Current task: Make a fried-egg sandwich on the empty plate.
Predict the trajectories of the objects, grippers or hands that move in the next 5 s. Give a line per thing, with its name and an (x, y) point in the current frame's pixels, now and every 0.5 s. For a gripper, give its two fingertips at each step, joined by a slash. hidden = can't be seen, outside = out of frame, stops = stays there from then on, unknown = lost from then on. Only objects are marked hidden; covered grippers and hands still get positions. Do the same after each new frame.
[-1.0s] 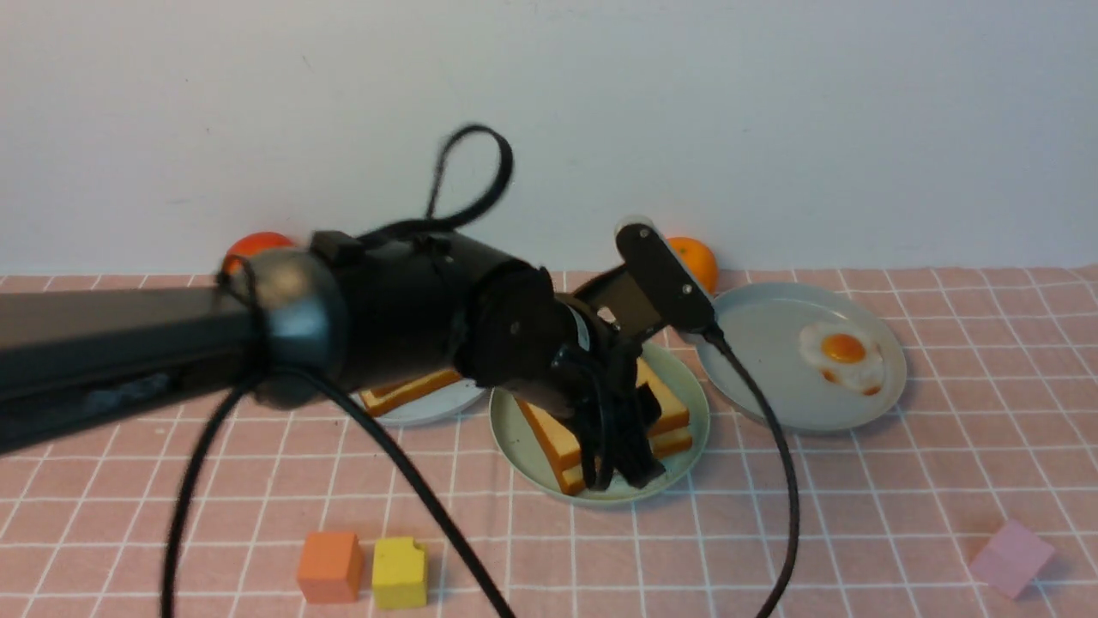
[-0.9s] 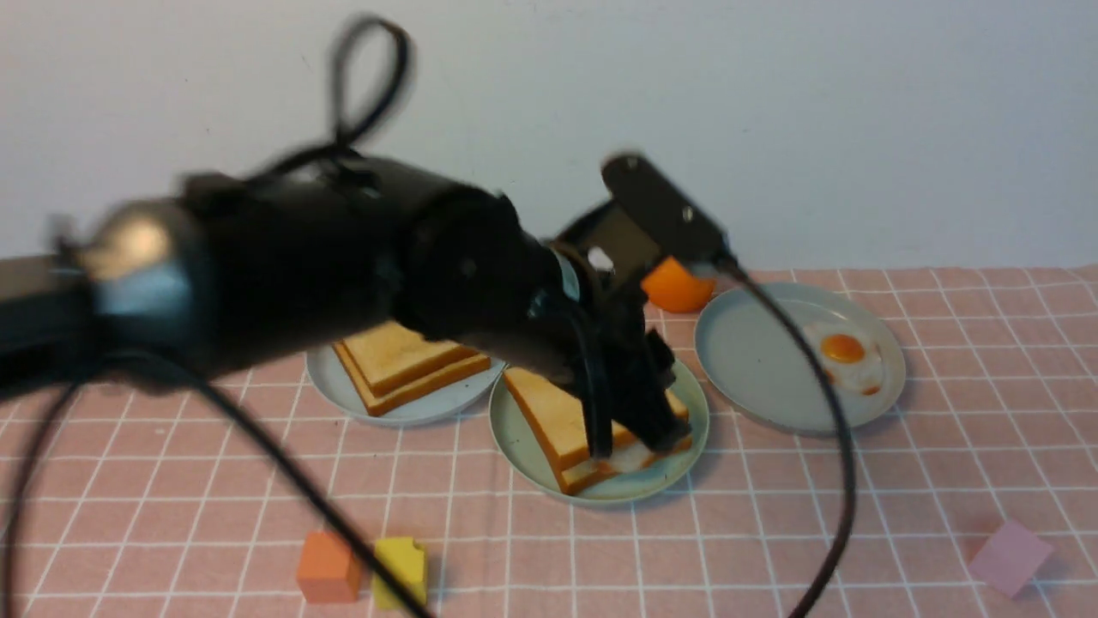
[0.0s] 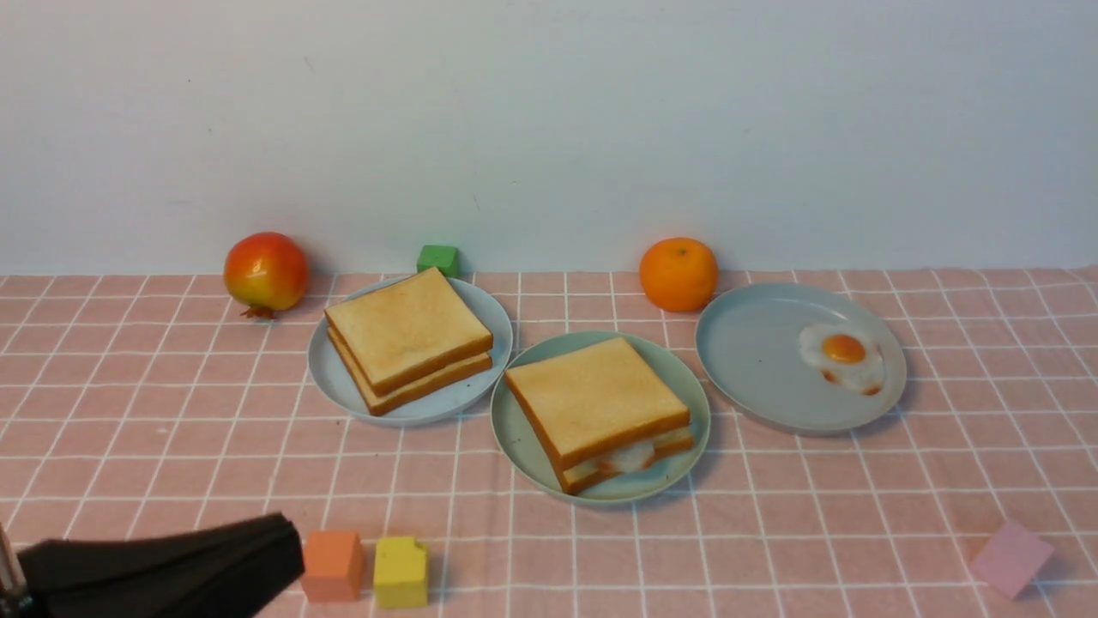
robot's left gripper: (290, 540)/(291, 542) outside outside outside outside (104, 487)/(107, 488) outside stops

